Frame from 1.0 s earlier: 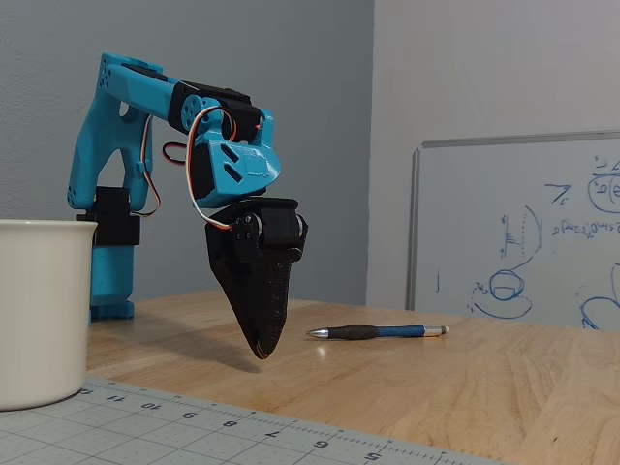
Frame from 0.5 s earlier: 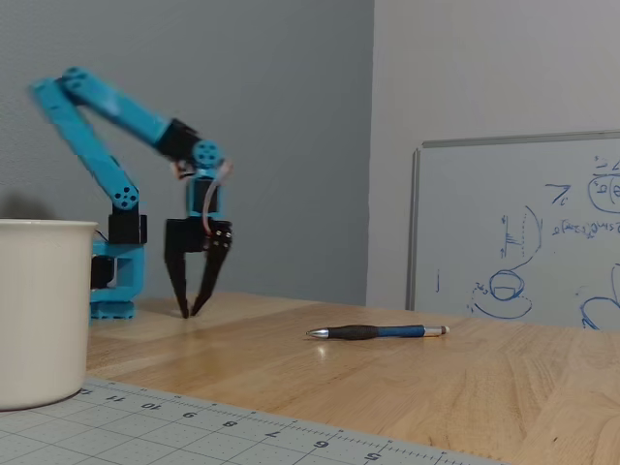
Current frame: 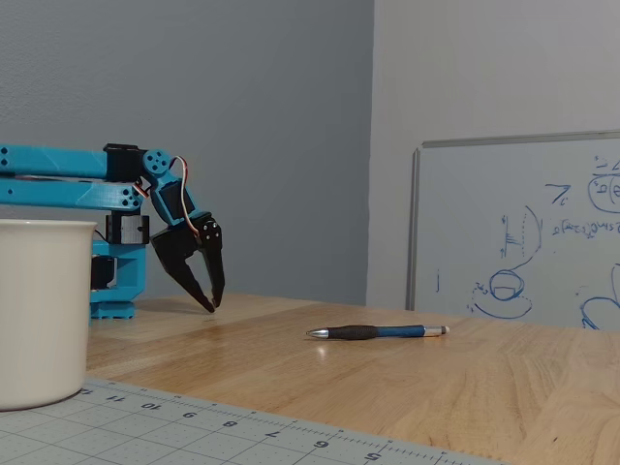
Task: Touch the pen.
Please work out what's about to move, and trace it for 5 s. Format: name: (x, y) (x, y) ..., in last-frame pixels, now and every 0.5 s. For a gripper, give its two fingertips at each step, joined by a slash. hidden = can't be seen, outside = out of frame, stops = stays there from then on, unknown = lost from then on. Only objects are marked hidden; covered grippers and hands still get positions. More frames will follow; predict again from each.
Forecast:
black robot gripper: (212, 311)/(217, 306) (231, 282)/(235, 276) (272, 238)/(276, 232) (297, 250)/(302, 244) (317, 277)/(323, 272) (336, 303)/(343, 299) (340, 316)/(347, 313) (344, 329)/(351, 326) (356, 322)/(363, 319) (369, 315)/(375, 311) (364, 323)/(370, 317)

